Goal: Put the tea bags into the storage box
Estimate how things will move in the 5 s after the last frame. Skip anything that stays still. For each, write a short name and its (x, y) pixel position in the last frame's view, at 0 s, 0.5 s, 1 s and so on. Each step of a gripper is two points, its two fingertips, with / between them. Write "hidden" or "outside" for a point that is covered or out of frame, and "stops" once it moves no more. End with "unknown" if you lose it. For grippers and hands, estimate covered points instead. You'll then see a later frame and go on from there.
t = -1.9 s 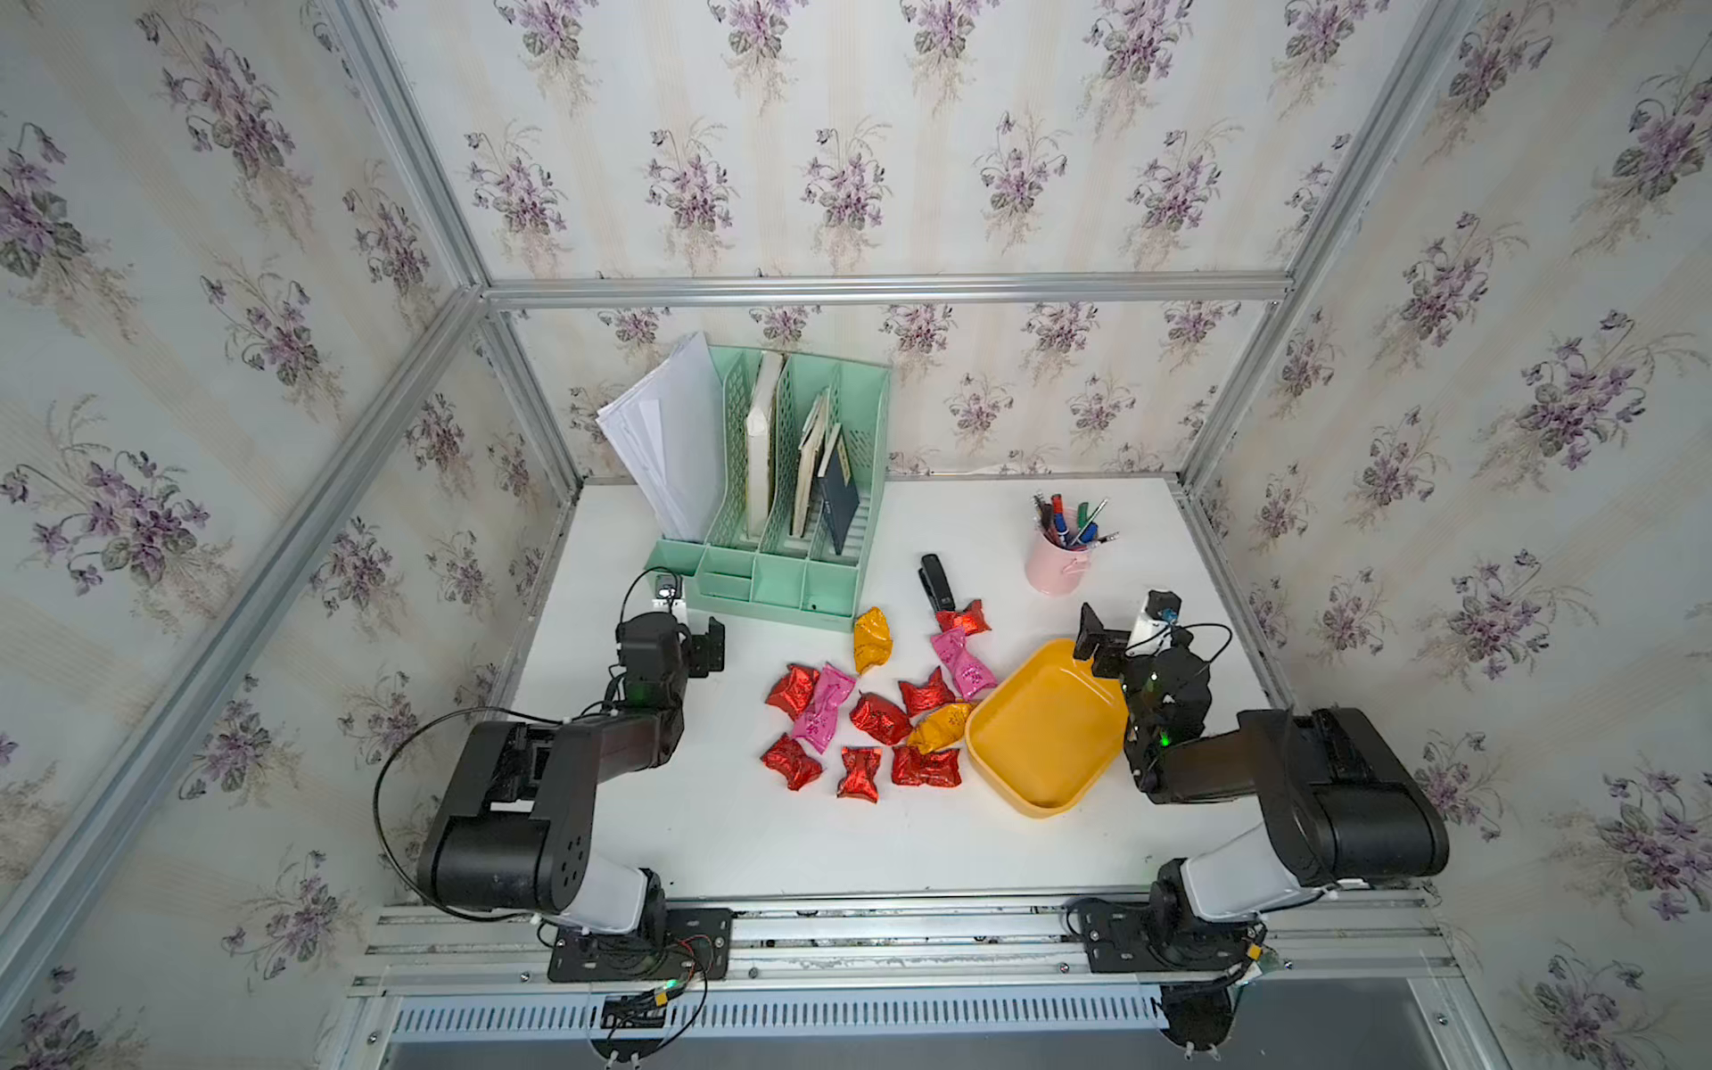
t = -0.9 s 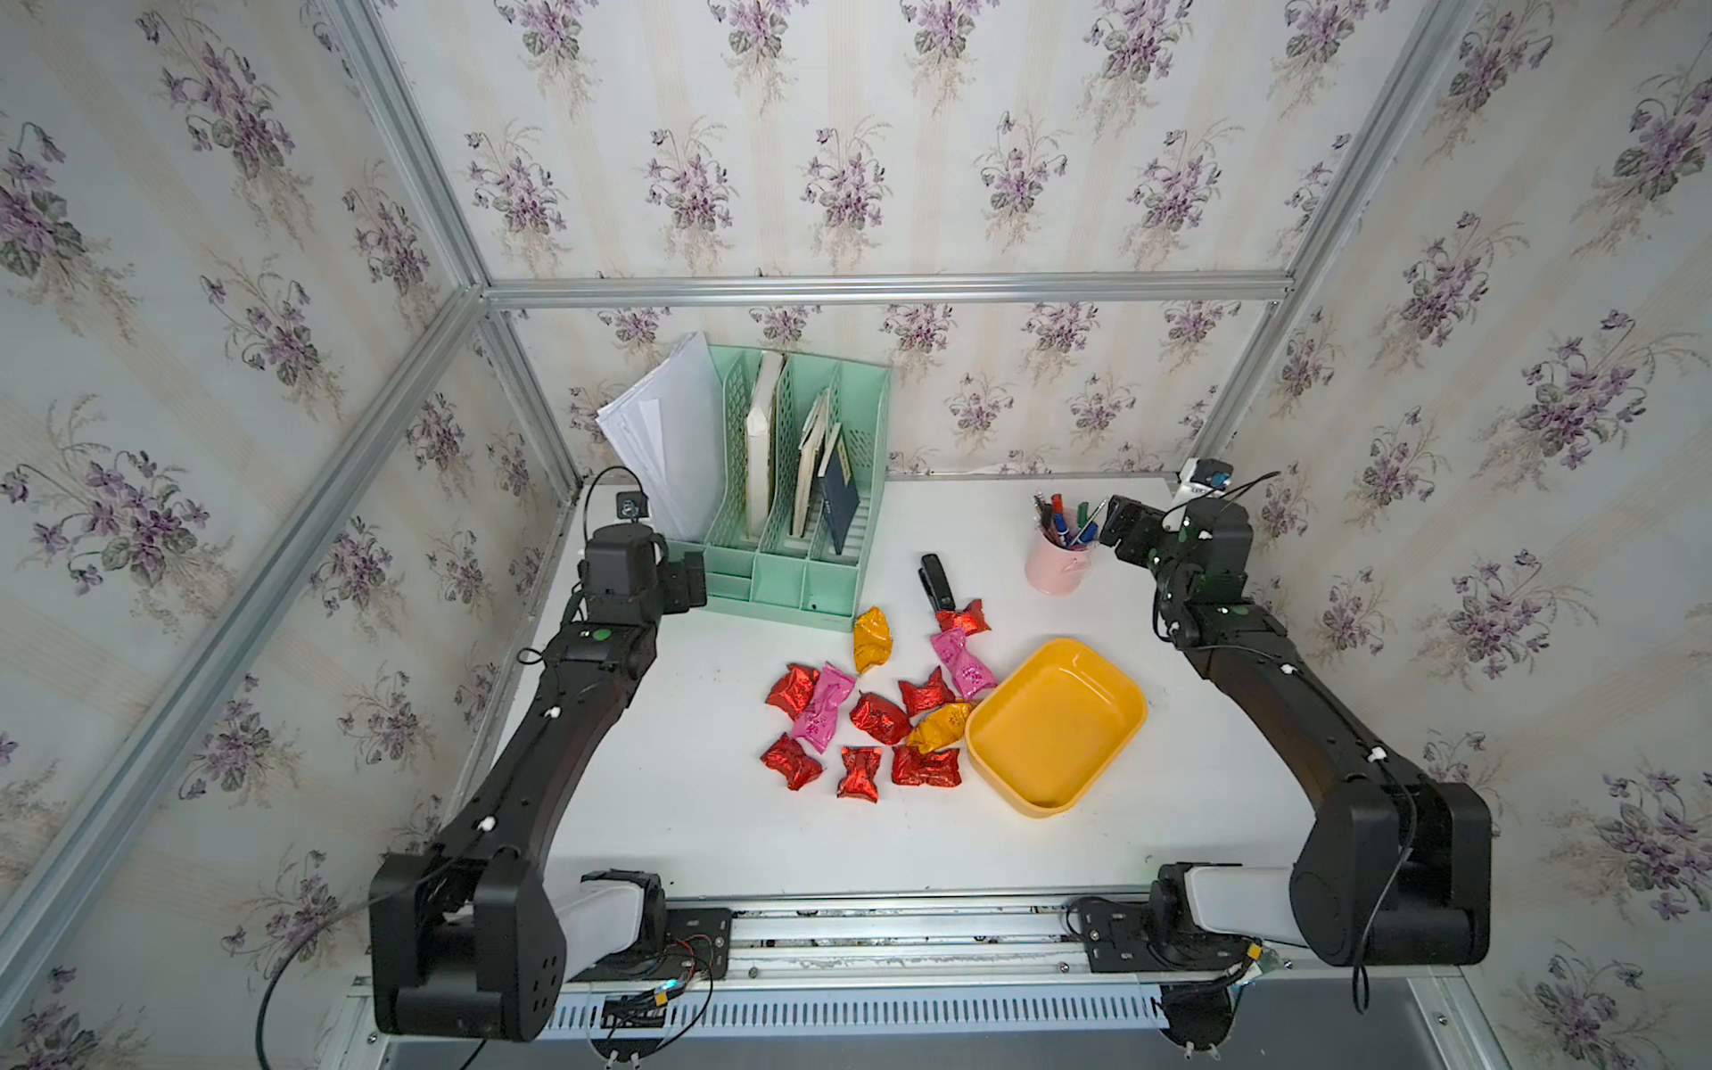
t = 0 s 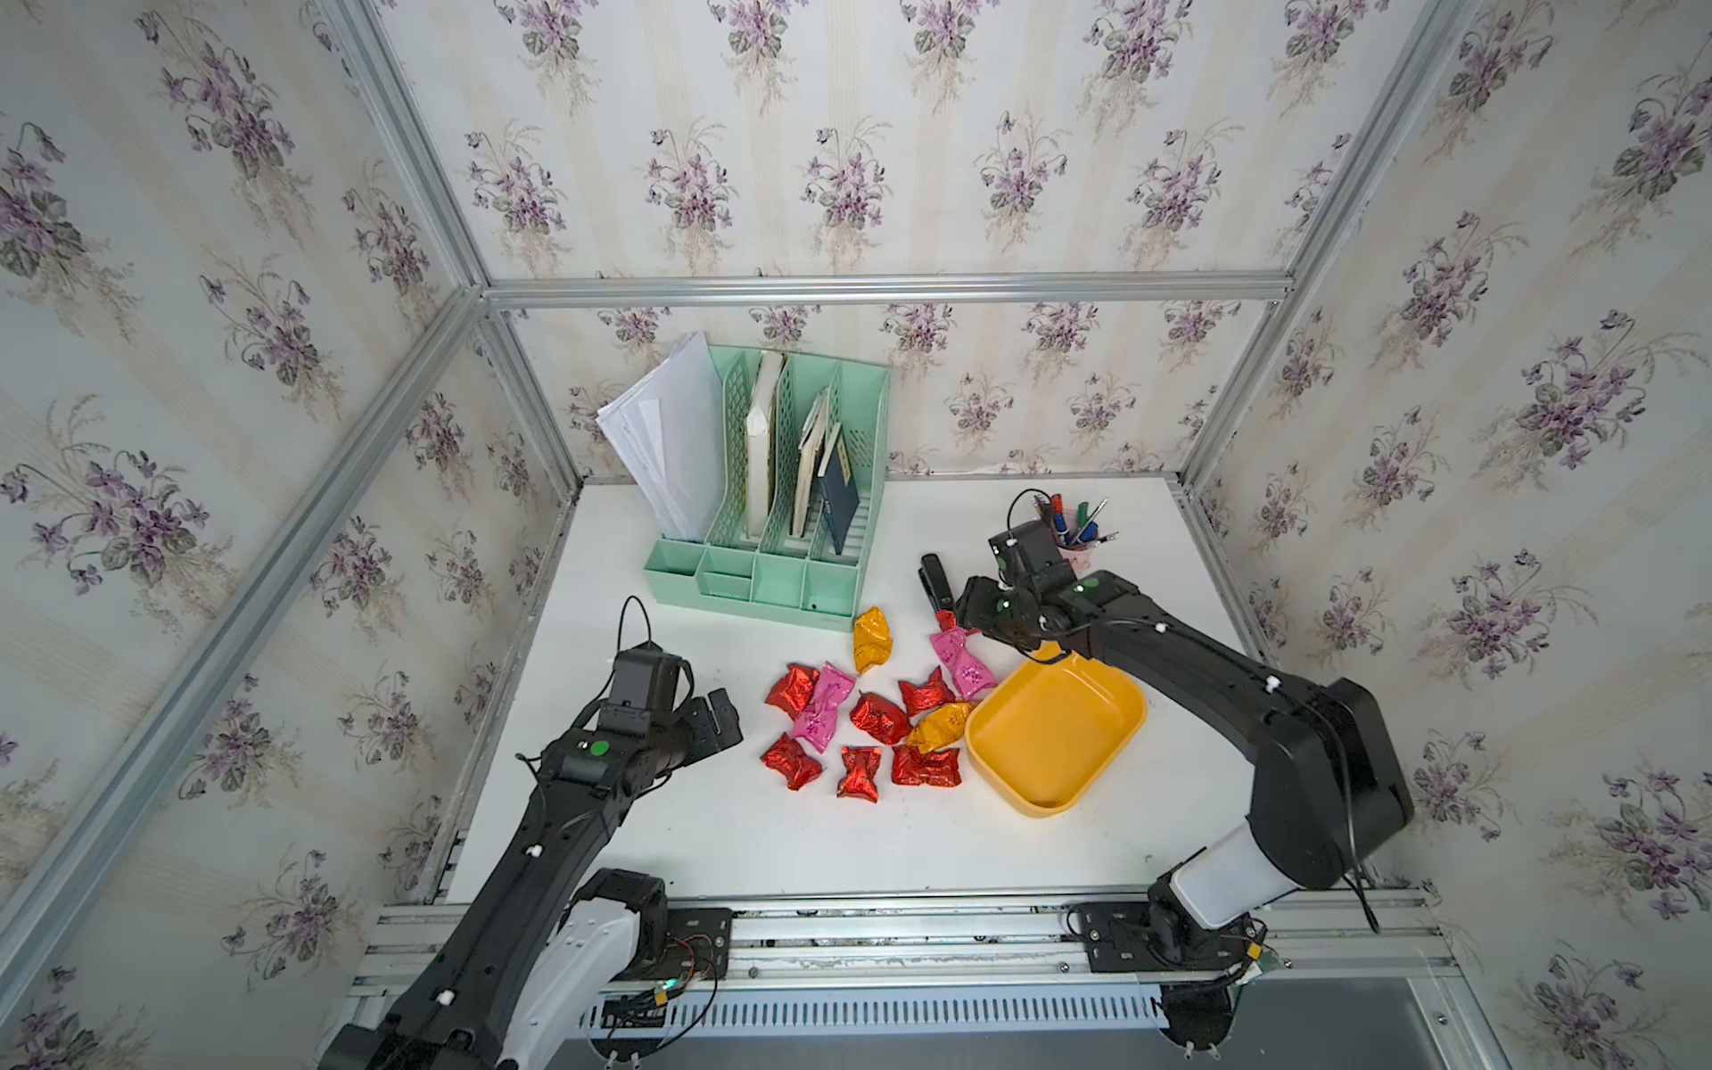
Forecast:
red tea bag: (963, 618) (963, 618) (960, 620) (960, 621) (995, 639) (1038, 685) (1064, 684) (1069, 670) stops
robot's left gripper: (672, 743)/(736, 715) (704, 739)/(768, 714) (705, 747)/(769, 719) (703, 747)/(767, 720) (703, 738)/(769, 715) (736, 709)/(801, 696) (742, 719)/(806, 701) (737, 711)/(801, 686) (736, 736)/(800, 715) (714, 764)/(779, 742) (711, 766)/(776, 740)
robot's right gripper: (956, 609)/(992, 623) (965, 593)/(993, 625) (955, 599)/(979, 637) (964, 611)/(973, 625) (980, 583)/(990, 592) (1042, 680)/(1054, 689) (1061, 665)/(1074, 676) (1024, 626)/(1059, 641) (958, 647)/(982, 644) (940, 638)/(960, 633) (956, 648)/(958, 647)

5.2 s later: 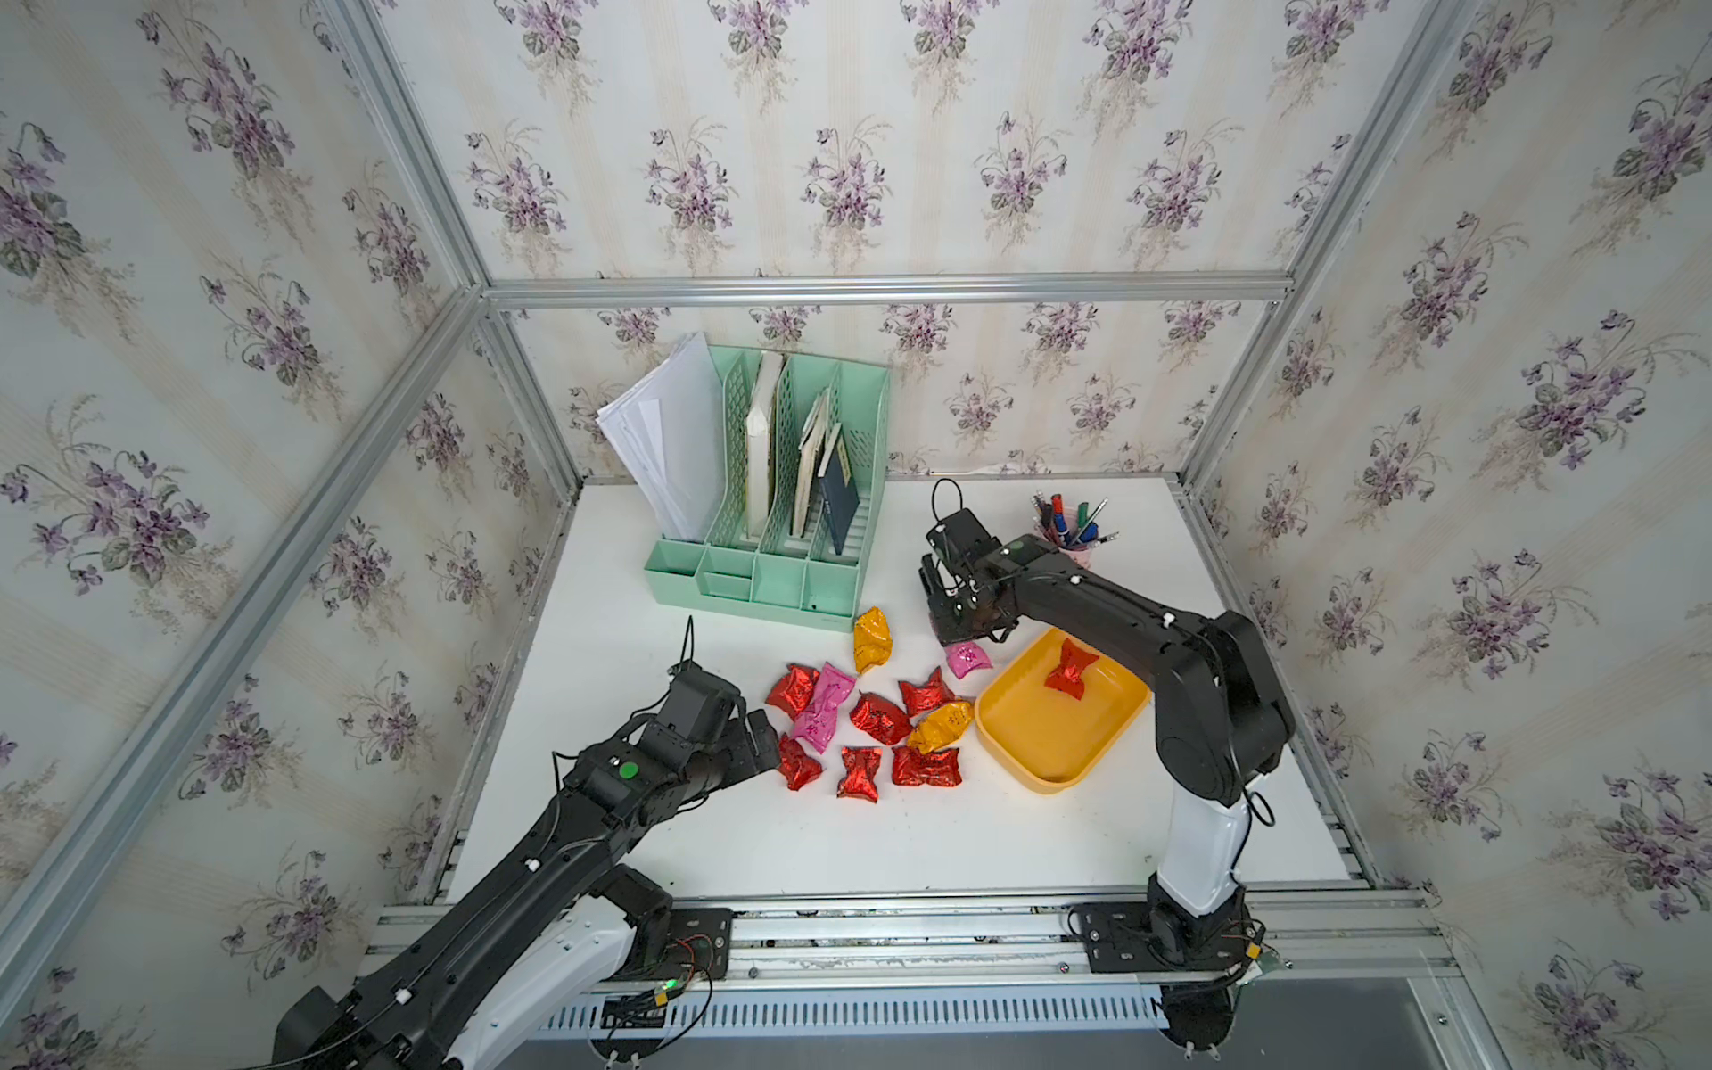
pink tea bag: (963, 650) (1028, 645) (1090, 678) hidden hidden (1122, 671) (1126, 671) hidden (1110, 690) stops
yellow tea bag: (939, 728) (939, 728) (939, 728) (939, 728) (938, 729) (931, 729) (918, 721) (942, 686) (1037, 669) (1053, 687) (1052, 685)
robot's left gripper: (711, 764)/(776, 737) (726, 745)/(792, 727) (730, 750)/(796, 735) (738, 742)/(802, 723) (743, 733)/(807, 716) (726, 753)/(792, 736) (717, 756)/(783, 738) (729, 744)/(795, 729) (747, 732)/(811, 717) (726, 748)/(790, 727) (723, 741)/(789, 723)
robot's right gripper: (953, 628)/(955, 628) (1072, 639)/(1073, 640) (1115, 670)/(1117, 672) (1047, 647)/(1085, 669) (923, 718)/(981, 745) (910, 712)/(958, 740) (917, 707)/(937, 718) (935, 669)/(951, 679) (1070, 657)/(1084, 670) (1046, 661)/(1066, 676) (1064, 632)/(1102, 660)

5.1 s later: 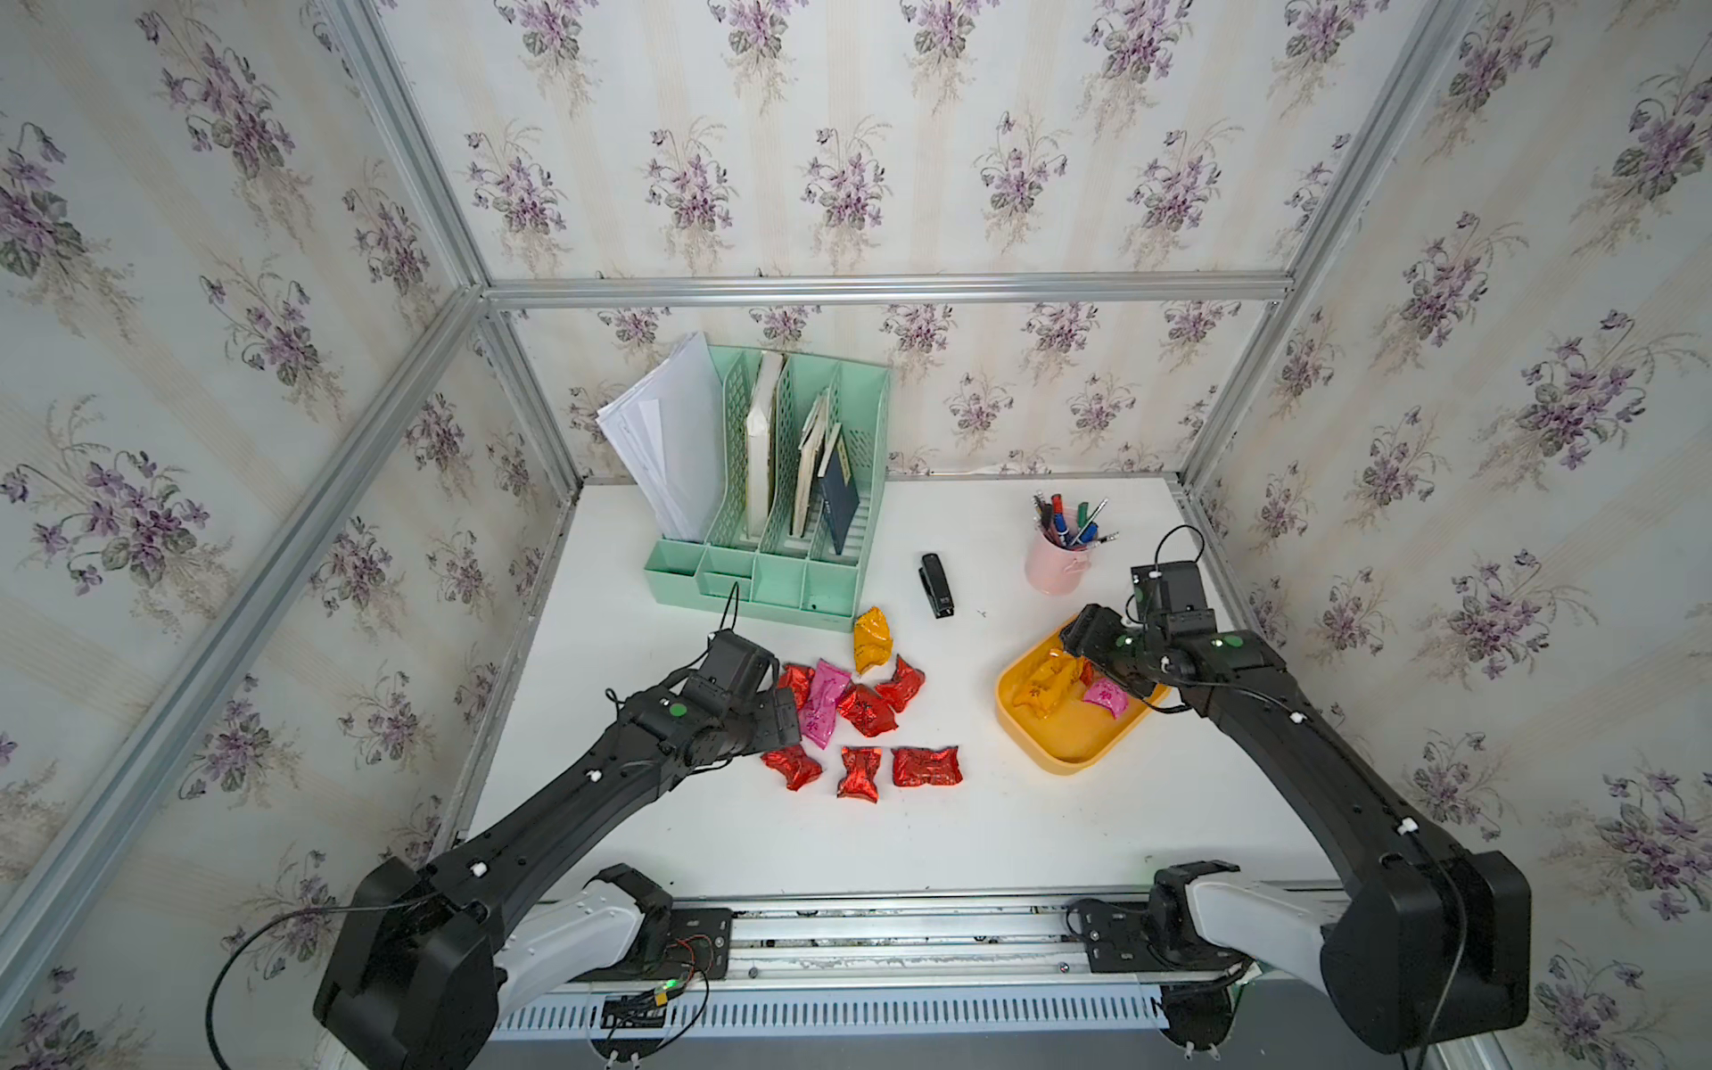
yellow tea bag: (872, 639) (872, 639) (869, 642) (866, 646) (871, 650) (932, 636) (1046, 668) (1042, 677) (1033, 682) hidden (1030, 685)
robot's left gripper: (726, 734)/(793, 718) (732, 732)/(799, 718) (704, 769)/(771, 747) (688, 793)/(753, 761) (688, 793)/(754, 761) (711, 765)/(779, 745) (752, 732)/(817, 721) (744, 741)/(809, 727) (734, 747)/(800, 729) (734, 745)/(800, 730) (715, 772)/(783, 757)
robot's right gripper: (1061, 635)/(1099, 661) (931, 646)/(967, 657) (863, 609)/(914, 615) (856, 631)/(895, 633) (866, 628)/(876, 630) (948, 610)/(957, 614) (1070, 656)/(1080, 662) (1055, 655)/(1077, 666) (1039, 620)/(1079, 641) (915, 678)/(956, 697) (884, 667)/(924, 691)

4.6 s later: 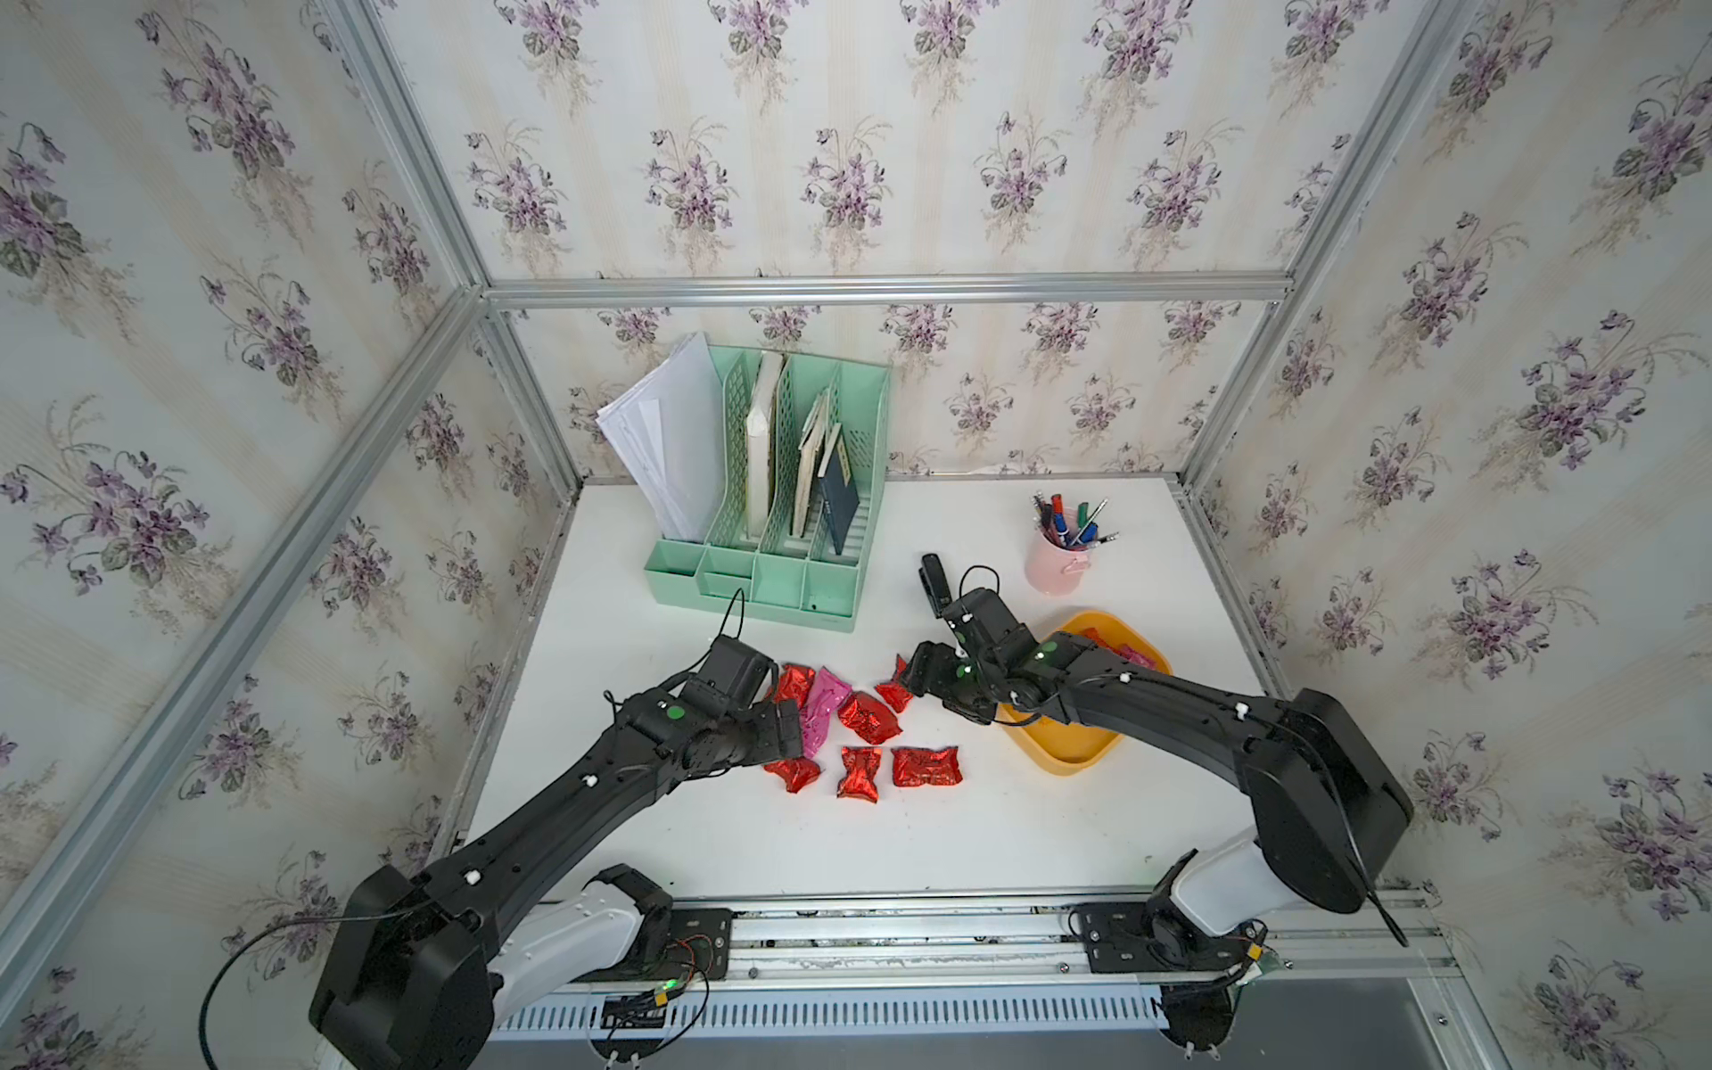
red tea bag: (899, 685) (896, 685) (885, 677) (1006, 650) (1081, 637) (1085, 642) (1082, 642) (1081, 642) (1081, 642) (1081, 642) hidden
red tea bag: (926, 768) (926, 768) (926, 768) (926, 768) (926, 768) (926, 768) (926, 768) (926, 768) (919, 766) (911, 763) (959, 713)
robot's left gripper: (732, 747)/(799, 732) (710, 775)/(778, 759) (698, 786)/(766, 767) (714, 769)/(782, 750) (737, 746)/(804, 728) (730, 756)/(796, 735) (733, 743)/(801, 728) (736, 739)/(804, 729) (726, 748)/(795, 737) (715, 761)/(784, 745) (710, 768)/(779, 750)
robot's right gripper: (902, 678)/(945, 698) (880, 664)/(916, 686) (887, 665)/(899, 671) (958, 626)/(968, 633) (1100, 627)/(1109, 637) (1081, 619)/(1099, 639) (1038, 656)/(1072, 681) (924, 789)/(966, 805) (904, 767)/(951, 784) (913, 748)/(934, 756) (934, 723)/(936, 724)

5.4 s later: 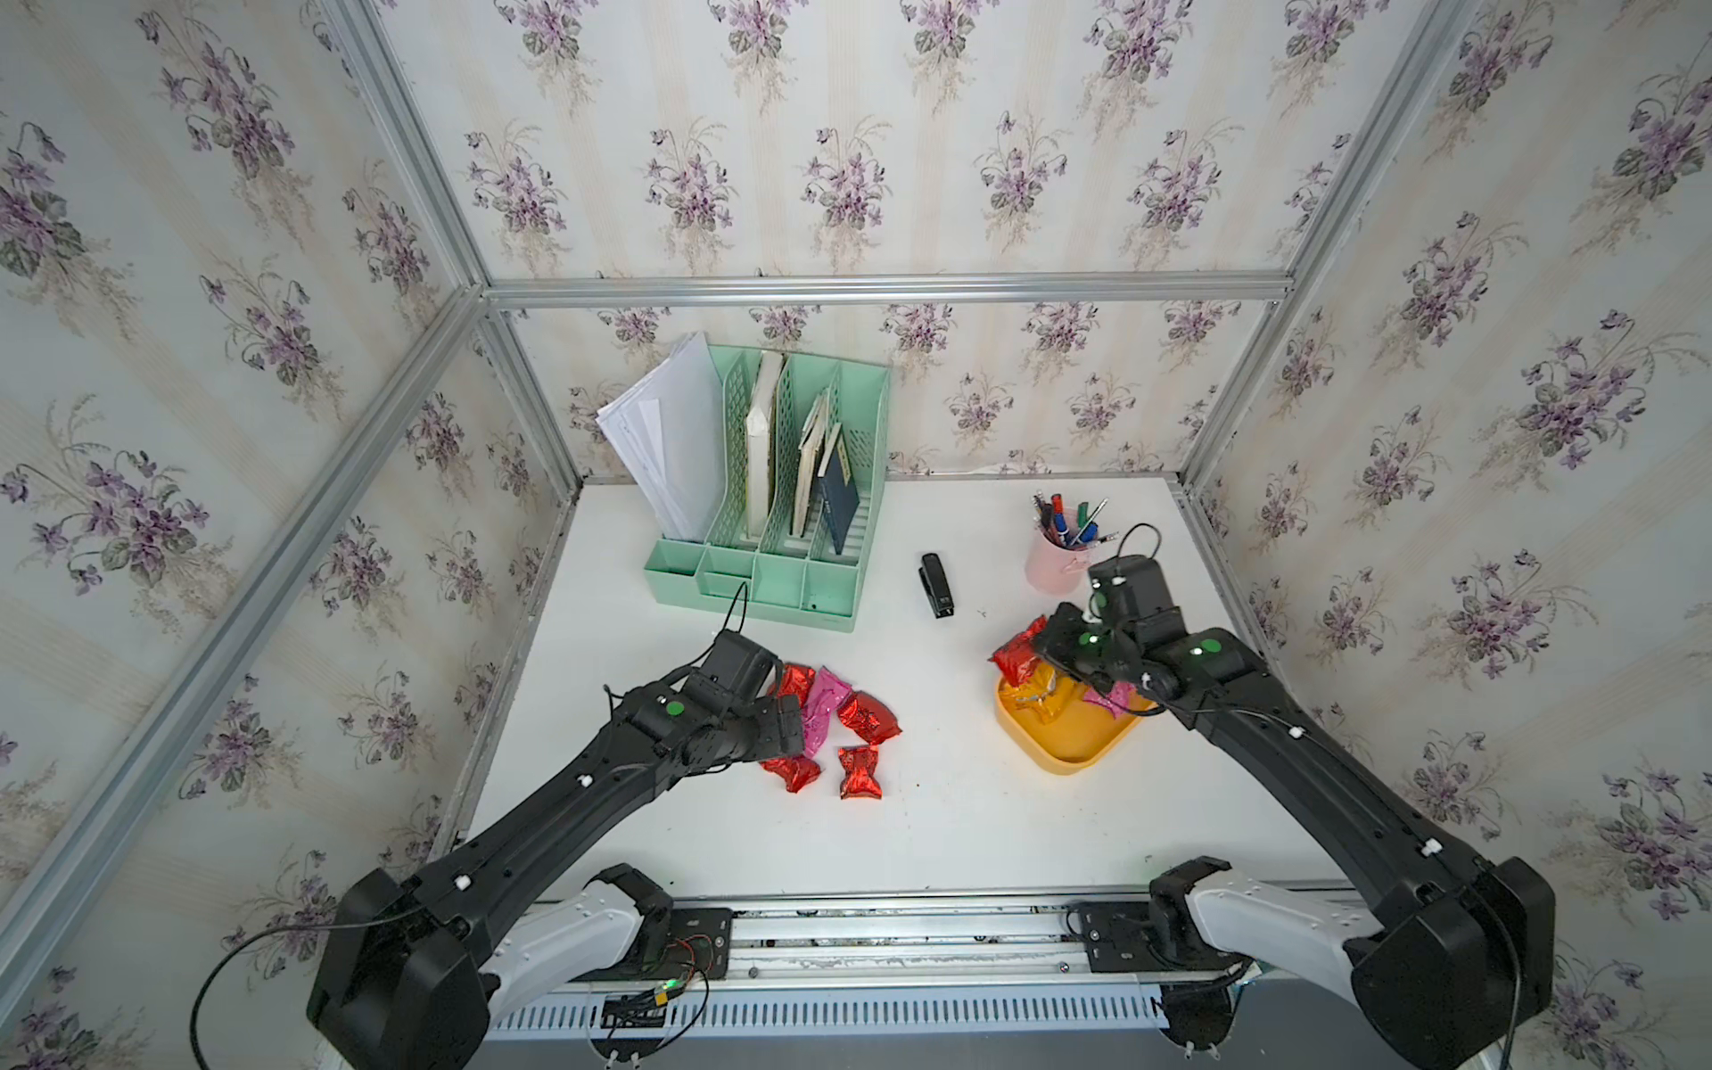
red tea bag: (1024, 650) (1082, 696) (1077, 726) hidden hidden hidden hidden (1075, 730) (1074, 731) (1073, 733) hidden
red tea bag: (859, 773) (859, 773) (859, 773) (859, 773) (862, 774) (868, 772) (899, 735) (1025, 692) (1081, 713) (1073, 722) hidden
robot's left gripper: (731, 742)/(799, 728) (750, 722)/(817, 711) (744, 722)/(811, 709) (734, 726)/(802, 714) (706, 765)/(776, 751) (698, 779)/(768, 761) (717, 750)/(786, 735) (744, 741)/(812, 729) stops
robot's right gripper: (1033, 641)/(1035, 642) (1098, 697)/(1101, 698) (1081, 672)/(1119, 696) (921, 712)/(976, 721) (845, 770)/(899, 770) (854, 777)/(874, 776) (881, 730)/(894, 731) (1071, 661)/(1081, 668) (1082, 721)/(1091, 728) (1074, 676)/(1113, 706) (951, 718)/(992, 736)

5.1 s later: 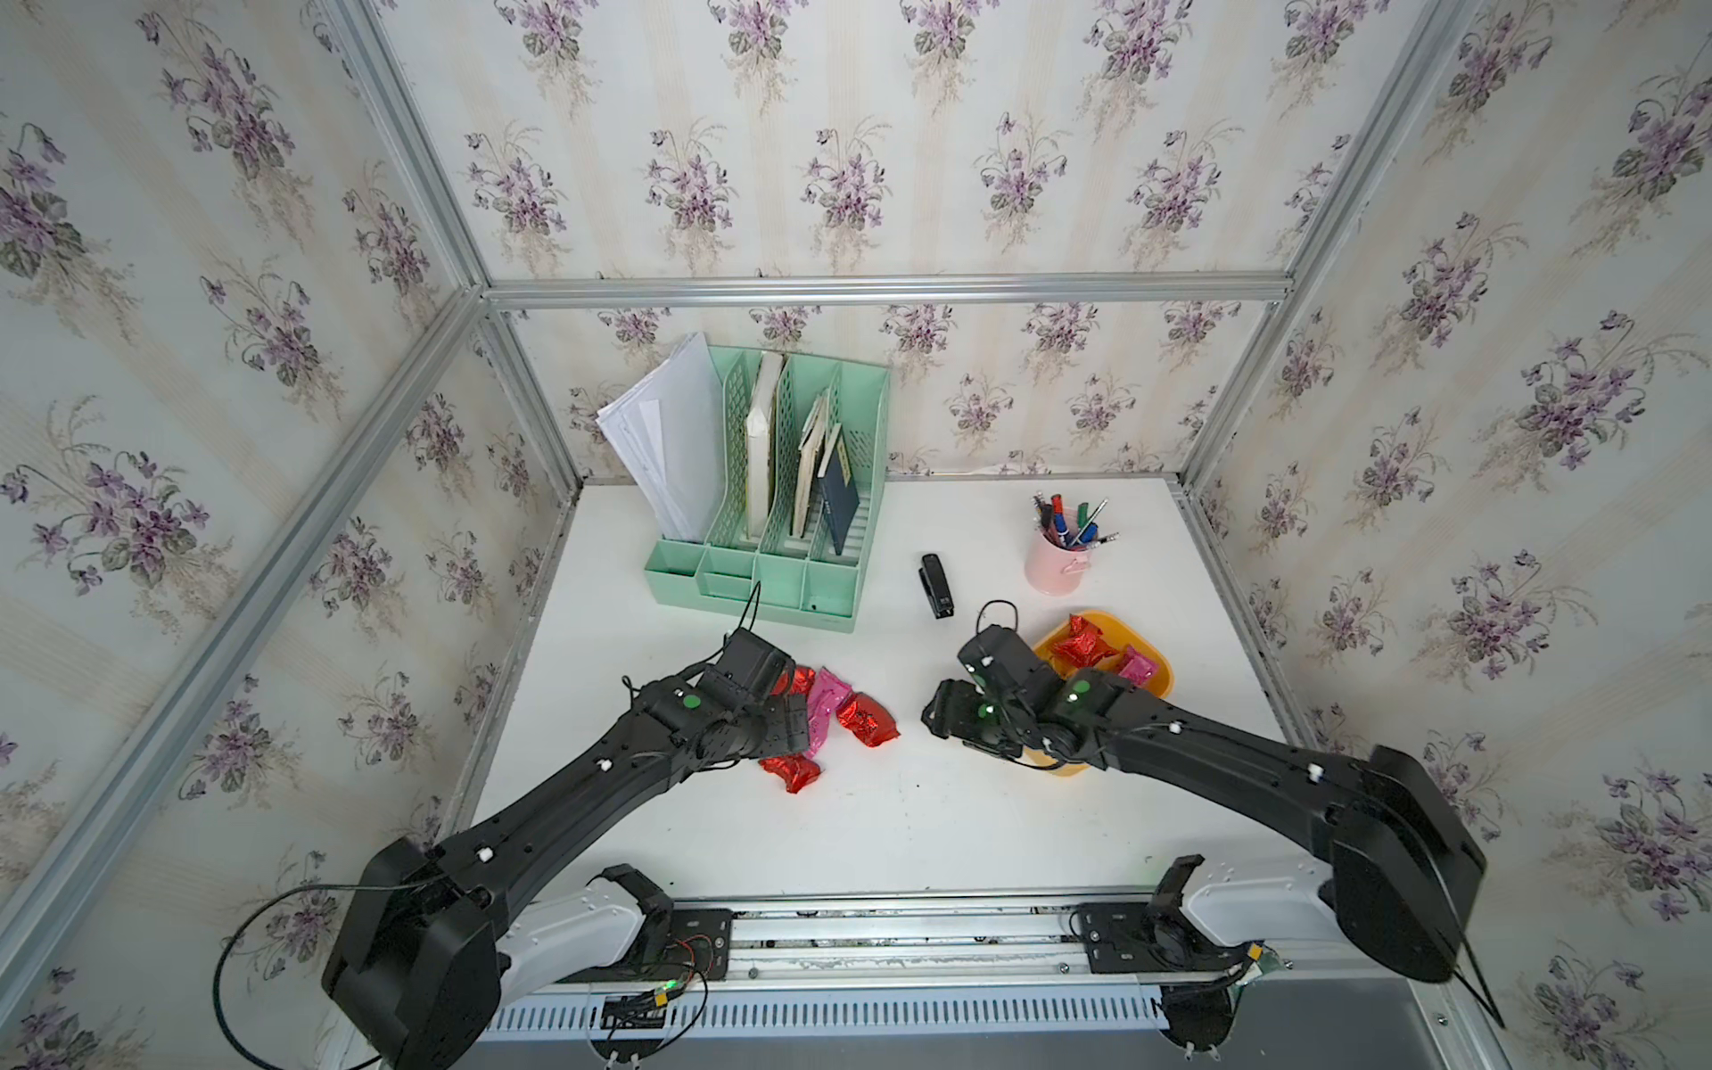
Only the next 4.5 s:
red tea bag: (867, 717) (867, 719) (871, 720) (909, 697) (996, 658) (1087, 647) (1104, 652) stops
robot's left gripper: (732, 737)/(801, 726) (700, 767)/(770, 752) (691, 769)/(761, 749) (695, 763)/(765, 740) (725, 736)/(795, 722) (736, 736)/(804, 722) (718, 754)/(786, 731) (724, 731)/(793, 715) (726, 735)/(794, 723) (699, 768)/(768, 749)
robot's right gripper: (924, 717)/(964, 731) (853, 692)/(881, 689) (861, 716)/(883, 710) (878, 706)/(880, 706) (992, 651)/(994, 652) (1116, 643)/(1117, 645) (1121, 635)/(1128, 644) (1094, 637)/(1118, 666) (972, 721)/(1002, 741) (844, 700)/(879, 715)

